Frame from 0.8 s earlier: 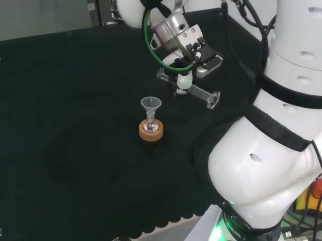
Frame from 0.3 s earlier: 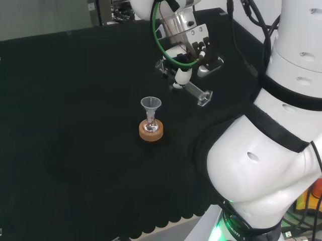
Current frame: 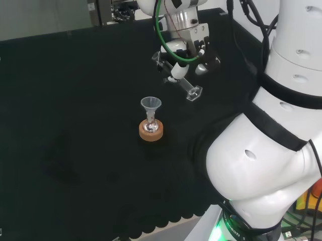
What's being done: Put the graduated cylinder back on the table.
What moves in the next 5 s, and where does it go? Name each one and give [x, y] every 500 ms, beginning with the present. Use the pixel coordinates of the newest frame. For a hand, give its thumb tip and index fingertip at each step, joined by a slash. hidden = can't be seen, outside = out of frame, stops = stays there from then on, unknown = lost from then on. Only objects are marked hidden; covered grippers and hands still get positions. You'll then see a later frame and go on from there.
clear glass graduated cylinder: [177, 76] [168, 68] [161, 63] [156, 62] [153, 63] [152, 64] [151, 66] [149, 67] [150, 66] stops
five-fingered robot hand: [166, 81]/[160, 69] [157, 71]/[153, 59] [151, 64]/[148, 52] [147, 62]/[146, 52] [145, 62]/[144, 52] [144, 63]/[143, 54] [144, 65]/[142, 56] [142, 66]/[141, 57] [143, 63]/[138, 55] [143, 60]/[137, 51] [147, 52]/[141, 40]

